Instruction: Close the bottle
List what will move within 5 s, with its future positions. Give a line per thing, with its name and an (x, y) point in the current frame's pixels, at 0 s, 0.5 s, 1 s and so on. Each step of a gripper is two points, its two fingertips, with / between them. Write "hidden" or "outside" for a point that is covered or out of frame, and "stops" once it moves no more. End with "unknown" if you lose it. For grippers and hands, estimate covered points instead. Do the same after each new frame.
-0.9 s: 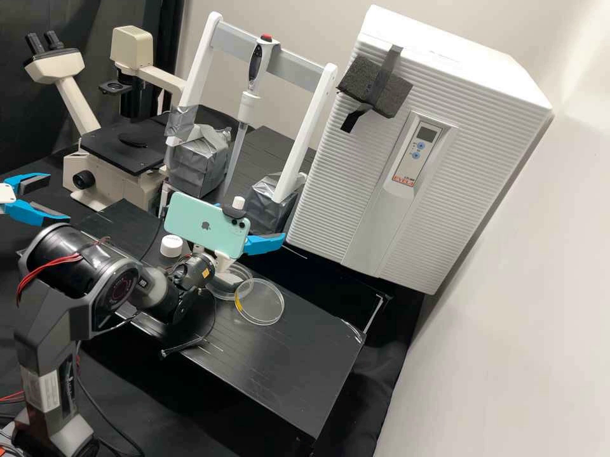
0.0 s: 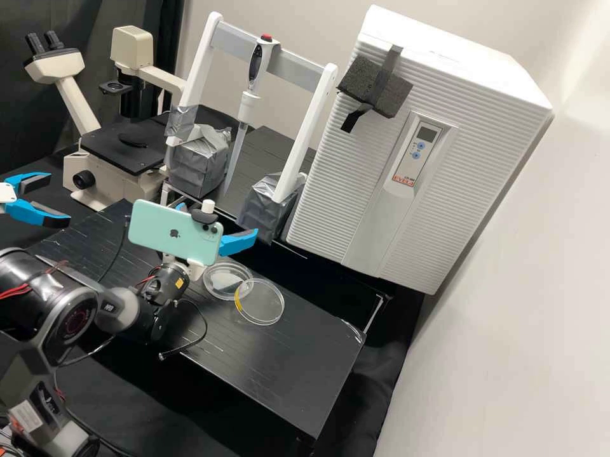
robot's left gripper: (64, 218)/(45, 178) (68, 217)/(50, 175) (69, 215)/(52, 173) stops
robot's right gripper: (260, 235)/(179, 204) (231, 243)/(144, 222) (187, 232)/(163, 227) (188, 236)/(165, 230) (193, 232)/(170, 226) (198, 235)/(175, 228) (204, 219)/(181, 212) (220, 204)/(198, 198) (228, 203)/(206, 197) (230, 203)/(209, 198) (225, 205)/(204, 199)

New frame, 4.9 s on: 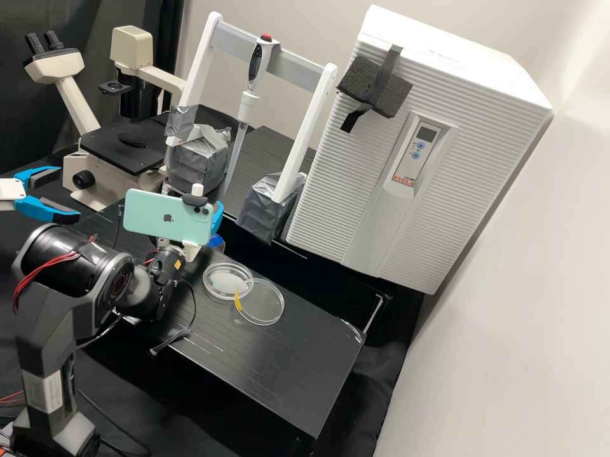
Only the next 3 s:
robot's right gripper: (218, 203)/(196, 198) (227, 202)/(206, 197) (230, 204)/(209, 199) (225, 204)/(204, 198) (223, 206)/(201, 200) (225, 208)/(204, 202) (250, 227)/(172, 202)

